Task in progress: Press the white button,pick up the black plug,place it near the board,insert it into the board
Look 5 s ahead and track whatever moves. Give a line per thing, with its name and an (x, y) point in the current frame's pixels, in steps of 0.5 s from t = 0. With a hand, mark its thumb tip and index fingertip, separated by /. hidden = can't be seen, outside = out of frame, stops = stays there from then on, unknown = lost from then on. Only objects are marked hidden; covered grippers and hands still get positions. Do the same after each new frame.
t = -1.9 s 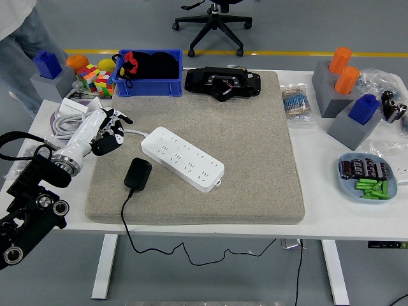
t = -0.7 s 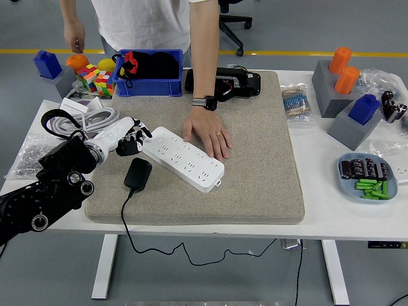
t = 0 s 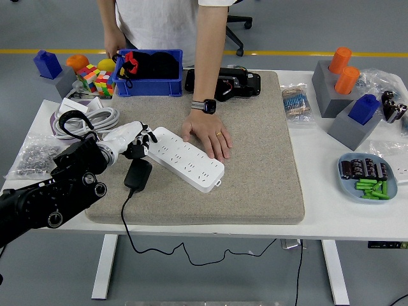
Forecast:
white and black robot hand: (146, 136)/(156, 142) (150, 135)/(160, 140) (152, 136)/(161, 140) (150, 134)/(160, 139) (150, 135)/(160, 139) (149, 122)/(160, 125) (143, 125)/(149, 115) (141, 150)/(135, 124) (150, 168)/(132, 141) (156, 170)/(133, 148) (157, 177)/(134, 152)
human hand on the left: (122, 55)/(115, 59) (126, 51)/(116, 57) (128, 50)/(118, 56) (129, 51)/(118, 56) (129, 51)/(118, 56) (130, 52)/(119, 57) (133, 54)/(120, 59) stops

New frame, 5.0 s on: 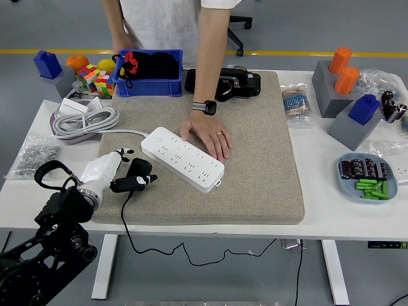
white and black robot hand: (157, 177)/(134, 152) (149, 188)/(132, 157) (146, 192)/(134, 159) (148, 192)/(134, 157) (157, 184)/(133, 151) (154, 182)/(132, 148) (152, 183)/(135, 151) (151, 186)/(137, 156) (152, 185)/(138, 156) (152, 184)/(140, 161) (153, 180)/(142, 159)

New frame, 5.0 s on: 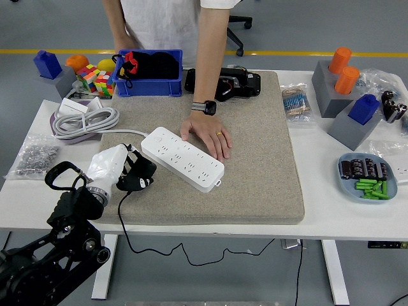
black plug adapter: (142, 171) (149, 154) (159, 144) (161, 147) (156, 150) stops
white and black robot hand: (153, 180)/(142, 159) (160, 164)/(149, 141) (170, 154)/(159, 131) (171, 157)/(162, 133) (166, 159)/(157, 135) (165, 161)/(156, 137) (164, 162)/(155, 138) (163, 161)/(153, 137) (162, 163)/(152, 137) (164, 162)/(153, 132) (167, 162)/(153, 127)
human hand on the left: (139, 54)/(125, 60) (123, 62)/(102, 62) (117, 66)/(92, 64) stops

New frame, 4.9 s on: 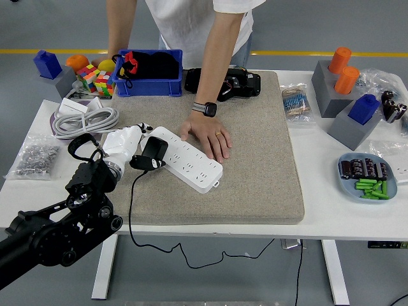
white and black robot hand: (165, 163)/(152, 129) (175, 156)/(155, 119) (179, 147)/(158, 105) (171, 157)/(155, 121) (166, 170)/(151, 136) (167, 173)/(150, 138) (170, 174)/(154, 140) (177, 172)/(160, 139) (181, 163)/(167, 133) (162, 130)/(142, 96) (119, 105)/(92, 77)

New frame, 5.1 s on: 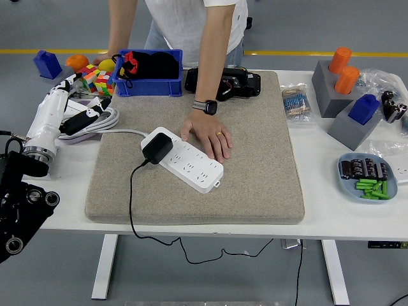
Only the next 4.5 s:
white and black robot hand: (110, 100)/(82, 75) (89, 96)/(60, 76) (76, 89)/(48, 72) (81, 92)/(53, 74) (78, 94)/(52, 77) (75, 94)/(49, 79) stops
human hand with watch on the right: (184, 140)/(212, 158) (139, 46)/(150, 54) outside outside outside outside outside outside outside outside

